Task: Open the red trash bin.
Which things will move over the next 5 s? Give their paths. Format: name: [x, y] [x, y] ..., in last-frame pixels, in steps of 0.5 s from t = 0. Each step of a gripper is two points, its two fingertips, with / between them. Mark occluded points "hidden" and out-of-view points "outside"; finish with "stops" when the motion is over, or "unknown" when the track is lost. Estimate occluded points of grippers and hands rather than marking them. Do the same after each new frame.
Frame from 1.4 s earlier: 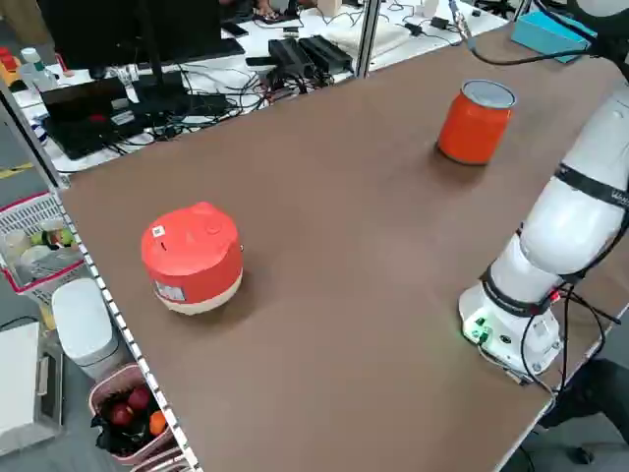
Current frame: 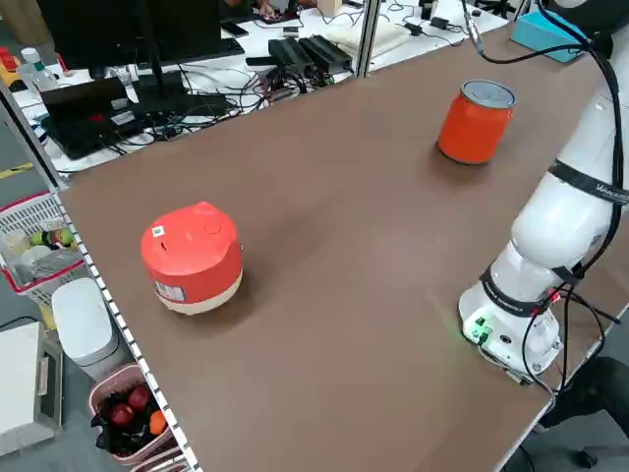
black robot gripper: outside outside [463, 82]/[467, 84] [464, 85]/[468, 87] [466, 91]/[470, 93] [468, 97]/[472, 99] [468, 98]/[472, 100] [468, 98]/[472, 100] [468, 97]/[472, 99] [468, 96]/[472, 98] [450, 65]/[459, 70]

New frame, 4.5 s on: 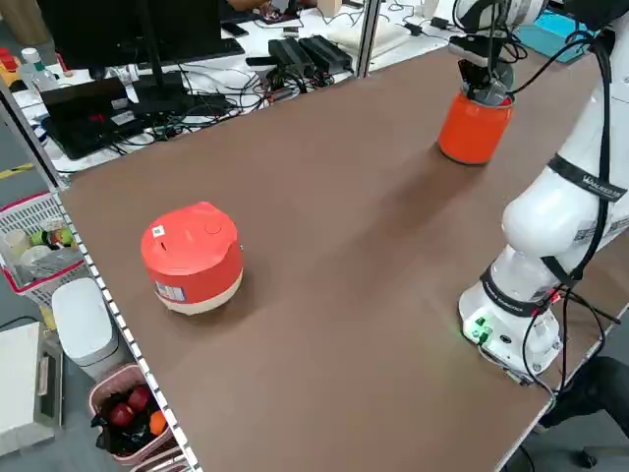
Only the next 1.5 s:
black robot gripper: [468, 96]/[472, 98] [450, 65]/[459, 70] outside outside

